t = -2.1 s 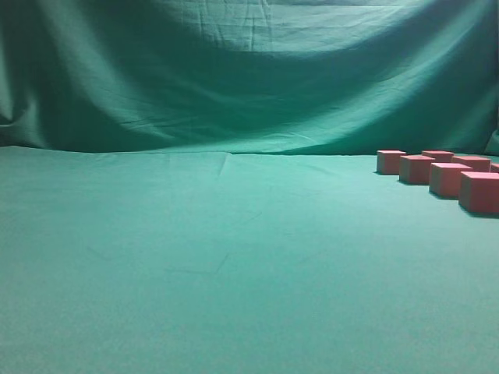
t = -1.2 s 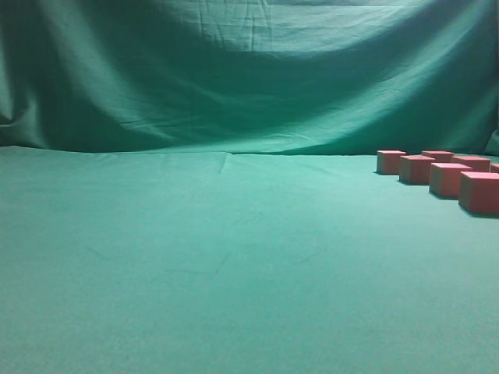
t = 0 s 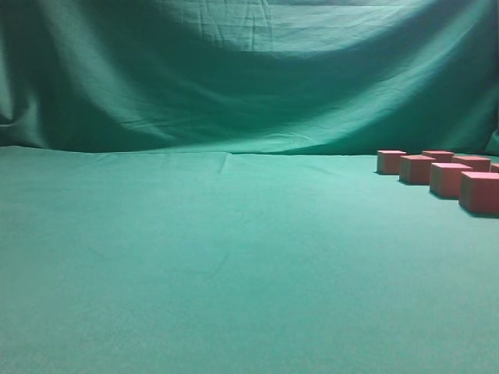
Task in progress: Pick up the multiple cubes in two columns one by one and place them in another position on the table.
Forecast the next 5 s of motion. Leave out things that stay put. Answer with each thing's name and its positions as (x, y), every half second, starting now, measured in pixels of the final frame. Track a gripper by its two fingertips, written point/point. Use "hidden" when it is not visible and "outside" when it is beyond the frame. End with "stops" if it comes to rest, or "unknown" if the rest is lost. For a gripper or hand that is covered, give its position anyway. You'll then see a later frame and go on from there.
pink cube: hidden hidden hidden hidden hidden hidden (432, 90) (341, 118) (317, 173) (312, 178) (311, 179)
black robot gripper: outside outside outside outside (491, 198)/(497, 194) (478, 177)/(492, 171) (403, 95)/(444, 87) (318, 124)/(347, 115) (294, 179)/(320, 172) (287, 187)/(316, 179) (265, 139)/(314, 133)

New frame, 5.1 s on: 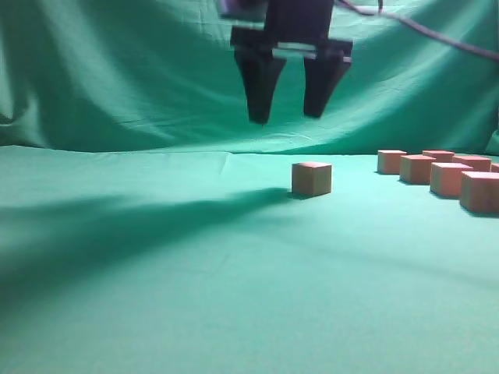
pink cube: hidden hidden hidden hidden hidden (479, 52) (368, 69) (263, 114) (261, 154) (257, 160) (258, 169)
black robot gripper: (259, 122)/(313, 117) (262, 36)/(317, 40) outside outside outside (452, 59)/(493, 51) (345, 75)/(374, 67) (247, 121)/(263, 114) (247, 162)/(261, 154) (242, 166)/(256, 159) (244, 176)/(258, 168)

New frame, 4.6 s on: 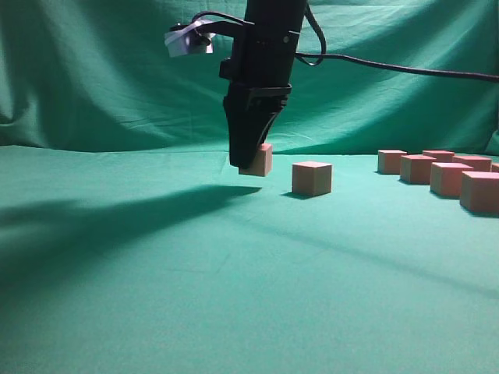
pink cube: (255, 160) (259, 171) (261, 175) stops
pink cube: (482, 192) (482, 192) (482, 192) (482, 192) (482, 192) (482, 192) (482, 192) (482, 192) (408, 180) (315, 164) (222, 148)
black robot gripper: (240, 166)/(254, 159) (244, 179)/(258, 171) (245, 184)/(260, 174) (236, 89)/(270, 85) outside outside (446, 134)/(497, 132) (435, 178)/(497, 176) (366, 176)/(424, 175) (284, 162)/(330, 161) (201, 148)/(236, 148)

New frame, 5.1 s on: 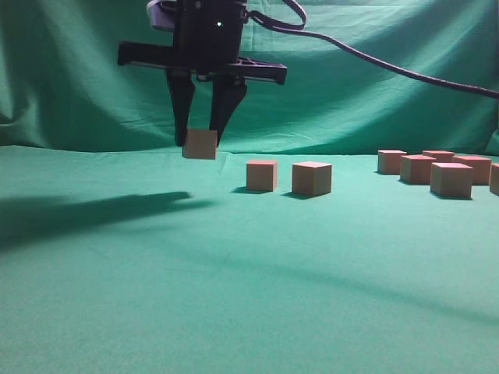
pink cube: (200, 144) (205, 165) (208, 176) stops
black robot gripper: (181, 145)/(214, 145) (187, 167)/(220, 165) (185, 162)/(221, 161) (162, 96)/(214, 97) (154, 24)/(214, 27) outside outside outside outside outside outside

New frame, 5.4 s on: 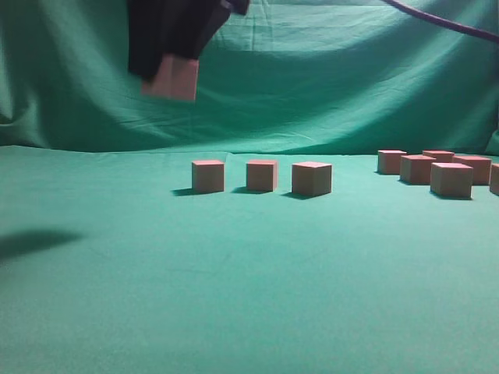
pink cube: (170, 77) (164, 130) (165, 158) (174, 176) (172, 175) (174, 181) (177, 185) stops
black robot gripper: (143, 77)/(178, 72) (141, 134)/(167, 127) (145, 163)/(166, 154) (154, 182)/(175, 173) (154, 182)/(173, 172) (157, 188)/(176, 178) (161, 193)/(178, 181) (153, 156)/(174, 147) outside outside (434, 47)/(497, 51)

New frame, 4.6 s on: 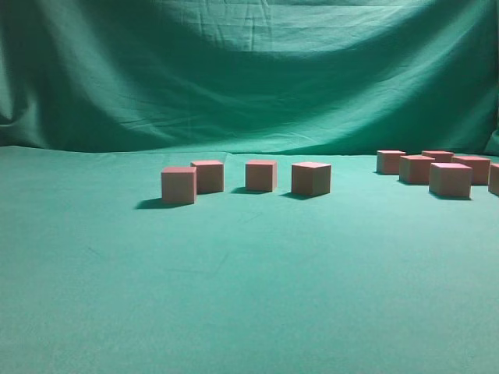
pink cube: (451, 180) (451, 180) (451, 180) (451, 180) (447, 147) (358, 108) (242, 72) (212, 156) (203, 182) (201, 187) (200, 191)
black robot gripper: outside (434, 47)/(497, 51) (416, 135)/(478, 141) (411, 176)/(473, 177) (419, 149)/(463, 148) (329, 109)/(372, 108) (207, 71)/(256, 69) (179, 161)/(220, 154) (173, 188)/(212, 180) (169, 156)/(220, 154) (165, 120)/(228, 125)

